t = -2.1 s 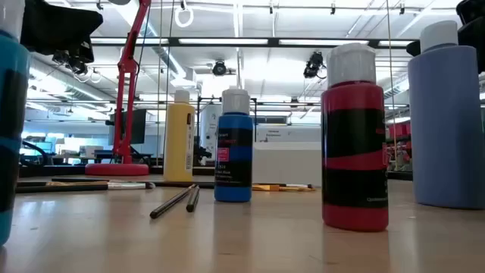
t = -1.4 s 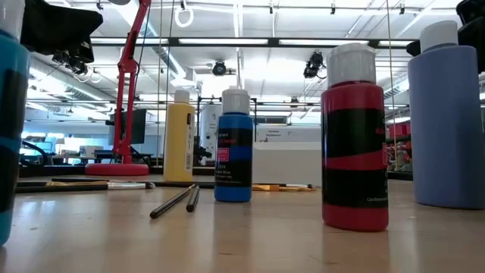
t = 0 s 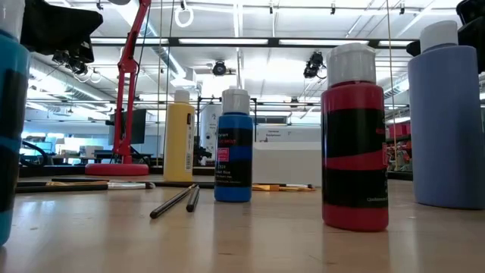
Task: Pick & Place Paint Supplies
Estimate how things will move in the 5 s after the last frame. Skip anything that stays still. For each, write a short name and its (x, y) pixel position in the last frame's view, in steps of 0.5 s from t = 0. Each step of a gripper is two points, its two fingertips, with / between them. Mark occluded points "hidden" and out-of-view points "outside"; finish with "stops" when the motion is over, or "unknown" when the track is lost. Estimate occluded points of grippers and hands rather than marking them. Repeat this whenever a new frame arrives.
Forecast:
robot's left gripper: (101, 20)/(98, 19) (101, 20)/(98, 18) (101, 20)/(98, 18) (101, 20)/(98, 18) (101, 20)/(98, 18) (101, 20)/(98, 18) (101, 7)/(99, 5) (113, 18)/(106, 10) (112, 11)/(104, 1) outside outside
robot's right gripper: (409, 47)/(408, 48) (409, 47)/(408, 48) (409, 47)/(408, 48) (409, 47)/(408, 48) (409, 47)/(408, 48) (410, 40)/(409, 41) (409, 7)/(408, 8) (434, 32)/(411, 47) (434, 54)/(400, 71) (411, 74)/(398, 79) outside

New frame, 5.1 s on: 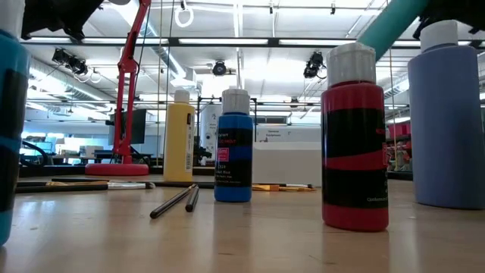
white organizer bin: (302, 165) (302, 165) (307, 163) (310, 163) (312, 163) stops
robot's left gripper: outside outside outside outside outside outside (175, 25)/(176, 16) (213, 35)/(214, 28) (204, 79)/(205, 74) (198, 90)/(199, 85) (199, 96)/(201, 91)
robot's right gripper: outside (351, 27)/(351, 32) (324, 72)/(326, 75) (308, 100)/(312, 102) (307, 105)/(314, 107) (298, 47)/(301, 52) (281, 38)/(281, 46) stops

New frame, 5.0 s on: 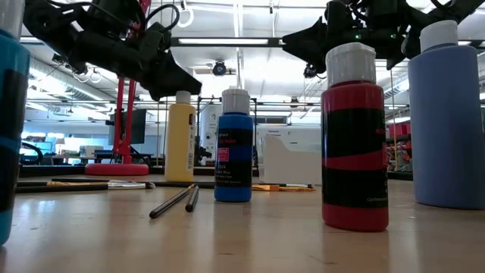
robot's left gripper: (199, 96)/(201, 91) (201, 91)/(203, 86) (194, 106)/(197, 103) (197, 99)/(199, 97) (195, 104)/(199, 99) (196, 101)/(198, 99) (199, 94)/(202, 91) (201, 93)/(203, 89) (201, 91)/(204, 86) (198, 97)/(201, 93) (196, 99)/(200, 96)

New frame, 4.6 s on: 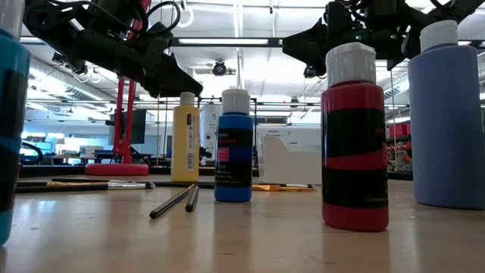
yellow paint bottle: (186, 139) (186, 139) (193, 129) (226, 109) (285, 92) (307, 130) (305, 135) (304, 140) stops
robot's left gripper: (200, 93)/(203, 89) (194, 104)/(198, 100) (196, 102)/(198, 99) (223, 40)/(226, 35) (289, 59)/(294, 56) (307, 105)/(313, 103) (306, 106)/(312, 104) (304, 107)/(313, 105) (295, 71)/(304, 70) (251, 37)/(256, 33) (221, 15)/(223, 7)
robot's right gripper: (281, 42)/(281, 50) (281, 43)/(281, 51) (281, 43)/(281, 51) (303, 24)/(301, 33) (307, 51)/(310, 55) (310, 61)/(315, 63) (309, 59)/(314, 60) (309, 58)/(314, 60) (311, 47)/(308, 51) outside/(361, 7) outside

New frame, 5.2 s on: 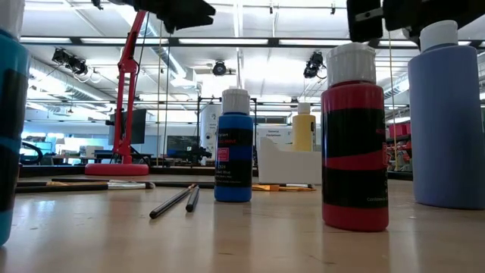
lavender paint bottle: (446, 119) (452, 118) (449, 118) (444, 119) (367, 50) (292, 48) (277, 108) (281, 136) (282, 140) stops
robot's left gripper: (212, 19)/(214, 10) (203, 12)/(205, 2) (203, 13)/(205, 3) (203, 13)/(205, 3) (203, 13)/(205, 3) (203, 12)/(205, 3) (203, 13)/(205, 3) (203, 14)/(205, 4) (203, 14)/(204, 4) (202, 18)/(204, 9) (201, 23)/(203, 13)
robot's right gripper: outside outside/(412, 8) outside (462, 20)/(409, 36) outside (295, 1)/(295, 4) (257, 75)/(260, 76) (260, 100)/(264, 101) (262, 111)/(267, 111) (268, 104)/(275, 104) (272, 55)/(274, 60)

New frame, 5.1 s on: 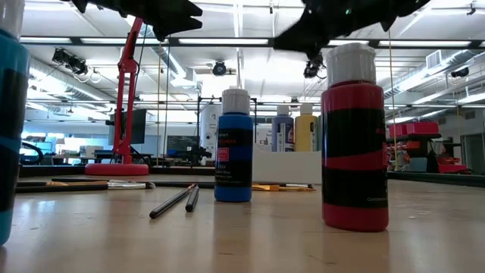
cobalt blue paint bottle with black label: (234, 147) (234, 147) (234, 147) (234, 147) (234, 147) (237, 143) (273, 103) (314, 105) hidden hidden hidden
white organizer bin: (305, 164) (305, 164) (305, 164) (305, 164) (305, 164) (305, 164) (305, 164) (305, 164) (306, 164) (313, 163) (315, 163)
robot's left gripper: (202, 21)/(201, 9) (222, 30)/(220, 17) (222, 33)/(221, 20) (224, 22)/(222, 8) (224, 23)/(222, 8) (224, 23)/(222, 9) (224, 23)/(222, 9) (224, 22)/(222, 9) (225, 18)/(223, 4) stops
robot's right gripper: (273, 39)/(272, 45) (274, 26)/(261, 40) (259, 74)/(243, 89) (251, 59)/(232, 80) (234, 83)/(215, 103) (230, 97)/(220, 107) (271, 63)/(271, 67) (314, 100)/(316, 101) (327, 127)/(330, 129) (335, 137)/(340, 138) (334, 134)/(341, 134)

